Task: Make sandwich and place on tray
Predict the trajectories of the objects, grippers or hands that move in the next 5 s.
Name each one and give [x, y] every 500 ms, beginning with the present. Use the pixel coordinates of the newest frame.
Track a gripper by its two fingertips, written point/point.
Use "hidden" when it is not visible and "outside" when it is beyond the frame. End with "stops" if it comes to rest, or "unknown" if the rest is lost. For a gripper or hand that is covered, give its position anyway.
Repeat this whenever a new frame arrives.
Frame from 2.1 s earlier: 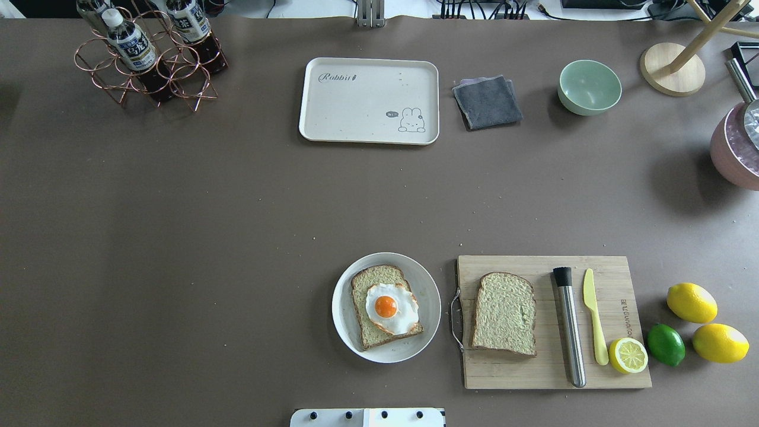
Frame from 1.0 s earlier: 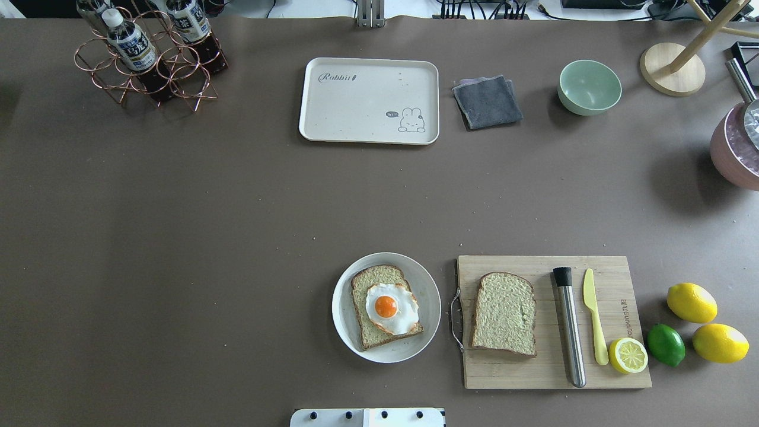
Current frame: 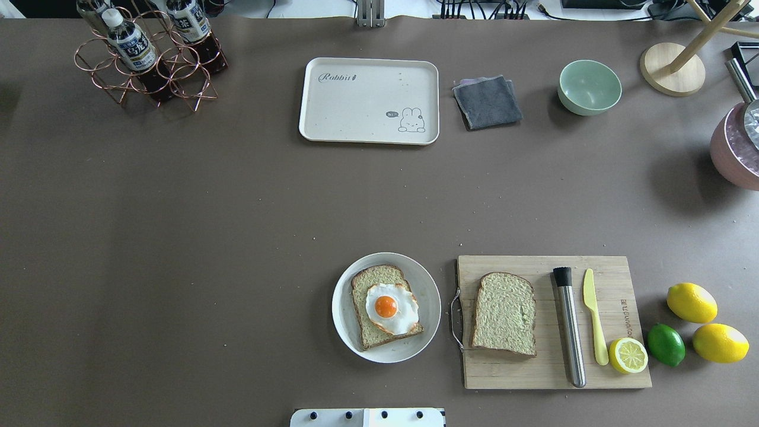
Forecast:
plain bread slice: [504, 313] [504, 313] [504, 313] [504, 313] [504, 313] [504, 313] [504, 313] [504, 313] [504, 313] [502, 312] [488, 302]
robot's left gripper: outside outside outside [58, 134]/[98, 139] [183, 183]/[225, 181] [253, 220]/[296, 217] [262, 225]/[305, 221] stops
robot's right gripper: outside outside [738, 154]/outside [643, 172]/[686, 167] [554, 229]/[600, 231] [513, 287]/[555, 293] [518, 319]/[554, 327] [517, 334]/[545, 341] [516, 336]/[543, 342] [524, 338]/[526, 339] [515, 326]/[517, 327]

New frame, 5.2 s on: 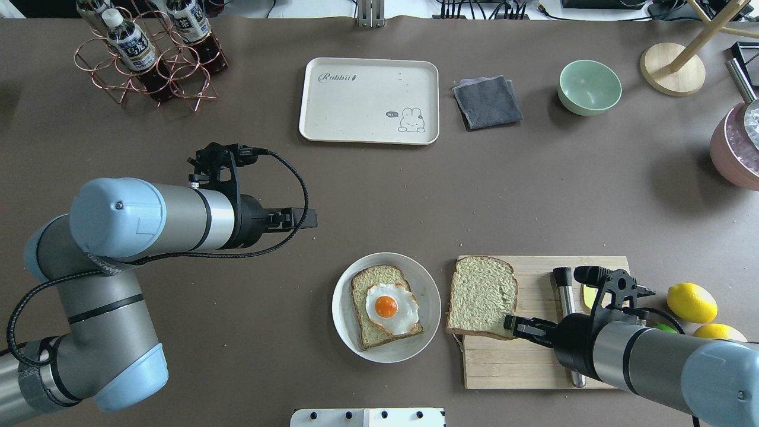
plain bread slice: [483, 298] [424, 301] [380, 300] [380, 301] [383, 301] stops
robot's left gripper: [271, 224]/[314, 220] [275, 225]/[319, 222] [275, 224]/[318, 221] [275, 224]/[318, 221] [274, 224]/[318, 221] [267, 228]/[310, 223] [278, 265]/[321, 260] [295, 308]/[333, 305] [311, 316]/[338, 314] [322, 315]/[343, 313] [329, 314]/[341, 313]
robot's right gripper: [506, 322]/[509, 323] [447, 319]/[449, 319] [406, 314]/[408, 314] [409, 313]/[411, 313] [409, 313]/[417, 310] [424, 272]/[462, 268] [496, 194]/[540, 196] [564, 162]/[610, 158] [579, 159]/[625, 154] stops

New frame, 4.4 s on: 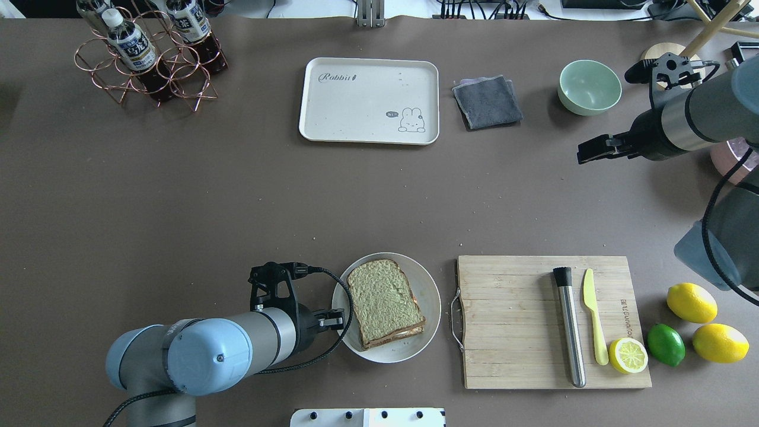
plain bread slice: [384, 301] [387, 304] [390, 306] [388, 278] [383, 240] [374, 159] [368, 95] [371, 75] [374, 84] stops
round white plate: [385, 307] [388, 310] [390, 313] [388, 285] [383, 247] [374, 168] [366, 105] [369, 85] [374, 94] stops
bread slice with egg topping: [385, 307] [388, 309] [390, 312] [388, 285] [383, 248] [374, 169] [366, 107] [370, 88] [375, 96] stops
fried egg: hidden hidden hidden hidden [388, 250] [378, 171] [371, 109] [375, 89] [380, 96] stops
robot's left gripper: [321, 315]/[343, 313] [329, 314]/[341, 313] [335, 312]/[343, 312] [343, 299]/[344, 299] [331, 251]/[333, 250] [324, 165]/[326, 165] [318, 97]/[319, 97] [324, 80]/[325, 80] [336, 80]/[338, 80] [317, 67]/[346, 66] [272, 60]/[315, 57]
robot's right gripper: [580, 159]/[626, 153] [580, 159]/[626, 153] [582, 160]/[628, 154] [598, 162]/[645, 156] [649, 151]/[695, 142] [709, 148]/[753, 133] outside outside outside outside outside

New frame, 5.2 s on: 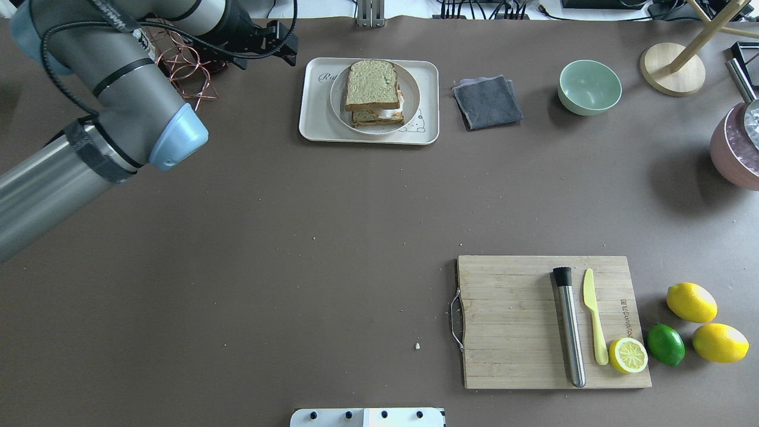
robot's left gripper: [245, 65]/[290, 63] [107, 83]/[158, 91] outside outside outside outside outside stops

